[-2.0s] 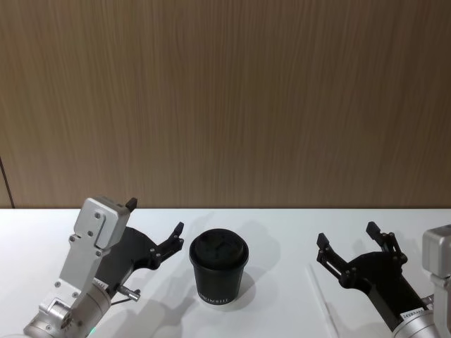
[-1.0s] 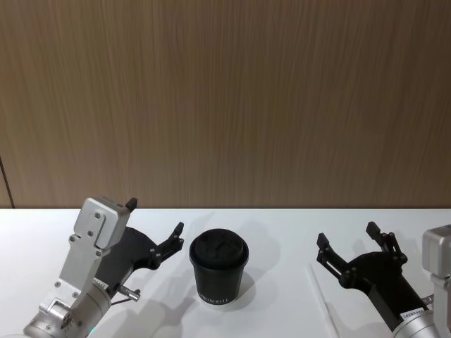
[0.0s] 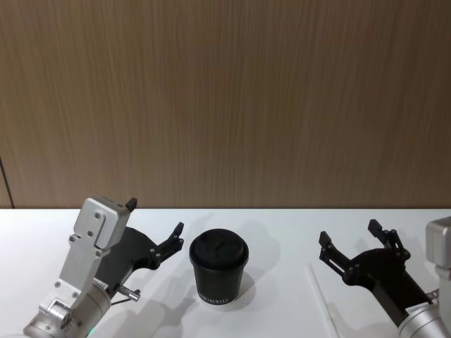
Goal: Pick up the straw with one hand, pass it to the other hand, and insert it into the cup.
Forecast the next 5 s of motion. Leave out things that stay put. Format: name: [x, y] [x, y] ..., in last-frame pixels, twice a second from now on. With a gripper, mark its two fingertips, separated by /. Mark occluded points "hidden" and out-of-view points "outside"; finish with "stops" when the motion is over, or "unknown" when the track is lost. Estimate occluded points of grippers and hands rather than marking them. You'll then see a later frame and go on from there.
right gripper: [323, 233]/[372, 221] [328, 233]/[377, 222] [327, 258]/[375, 247] [323, 288]/[370, 275] [324, 308]/[369, 289] [325, 321]/[369, 303] [324, 330]/[368, 315] [323, 336]/[368, 322] [324, 337]/[363, 324] [326, 337]/[356, 327] [331, 337]/[354, 329]

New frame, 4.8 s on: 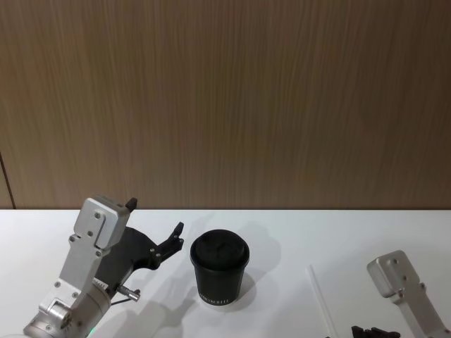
white straw: [325, 307] [324, 307] [323, 308] [320, 309] [336, 298] [352, 257] [358, 209] [347, 182] [324, 179] [302, 177] [288, 175]
left gripper: [134, 200]/[181, 224] [134, 200]/[181, 224] [134, 200]/[181, 224] [134, 200]/[181, 224] [134, 200]/[181, 224] [134, 200]/[181, 224] [139, 187]/[185, 213] [156, 163]/[203, 194] [171, 156]/[215, 185] [187, 149]/[228, 176] [192, 158]/[229, 178]
right gripper: [328, 337]/[354, 328] [335, 337]/[353, 331] [342, 337]/[351, 334] [344, 337]/[349, 337] [352, 323]/[357, 322] [366, 284]/[371, 282] [369, 239]/[374, 237] [357, 216]/[362, 213] [335, 216]/[340, 212] [314, 215]/[319, 211] [301, 216]/[306, 212]

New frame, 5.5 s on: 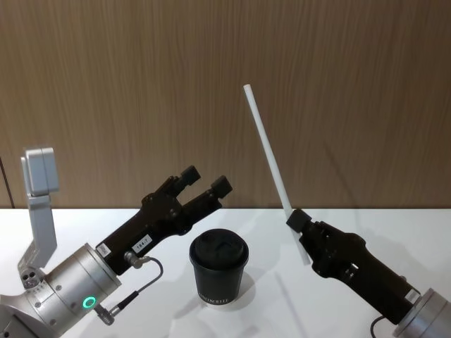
white straw: [277, 175] [264, 186] [256, 193] [254, 194] [253, 196] [252, 196] [252, 196] [252, 196] [249, 195] [247, 194] [245, 193]
left gripper: [195, 173]/[227, 183] [199, 180]/[227, 189] [204, 184]/[229, 192] [210, 180]/[234, 189] [215, 176]/[238, 186] [229, 172]/[251, 184] [243, 168]/[265, 182] [254, 164]/[271, 177] [260, 166]/[267, 172] [260, 166]/[265, 171] [258, 165]/[263, 170]
right gripper: [290, 218]/[295, 213] [279, 230]/[284, 225] [271, 236]/[276, 231] [270, 237]/[275, 232] [269, 238]/[274, 234] [268, 239]/[273, 234] [268, 239]/[273, 234] [268, 239]/[273, 234] [268, 239]/[273, 234] [265, 239]/[274, 232] [261, 239]/[276, 231]

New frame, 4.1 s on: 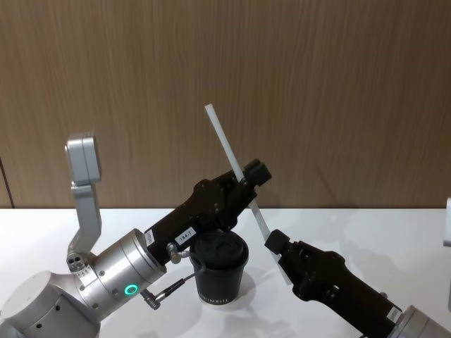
white straw: [249, 194] [247, 194] [245, 193] [241, 192] [221, 186] [185, 170] [158, 158] [169, 160] [186, 162] [200, 163] [203, 165]
left gripper: [261, 166]/[266, 171] [260, 166]/[264, 171] [258, 165]/[263, 170] [254, 165]/[259, 170] [237, 164]/[241, 169] [202, 151]/[206, 155] [174, 142]/[178, 146] [183, 144]/[187, 148] [200, 146]/[204, 150] [214, 147]/[217, 151] [216, 149]/[220, 153]
right gripper: [268, 239]/[273, 234] [264, 239]/[275, 232] [260, 239]/[276, 231] [254, 240]/[279, 229] [252, 242]/[283, 229] stops

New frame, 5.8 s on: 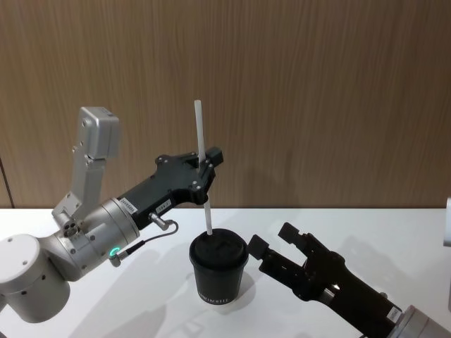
white straw: [204, 168] [202, 171] [199, 175] [199, 179] [201, 179] [201, 180] [201, 181] [202, 193] [203, 212] [204, 231] [204, 238]
left gripper: [216, 151]/[220, 156] [214, 154]/[217, 158] [211, 158]/[214, 163] [211, 161]/[215, 165] [213, 161]/[216, 165] [213, 162]/[216, 167] [213, 163]/[216, 167] [209, 160]/[219, 168] [203, 153]/[224, 168] [196, 147]/[229, 168] [184, 137]/[223, 161]

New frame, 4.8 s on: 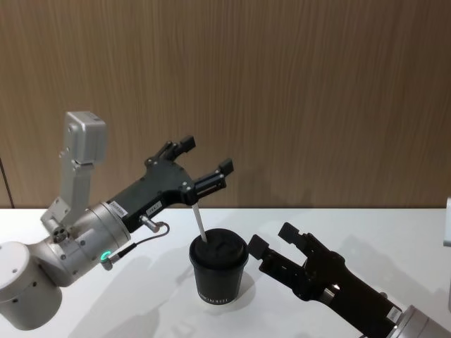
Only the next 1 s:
left gripper: [192, 142]/[230, 165] [171, 131]/[214, 156] [151, 143]/[197, 170]

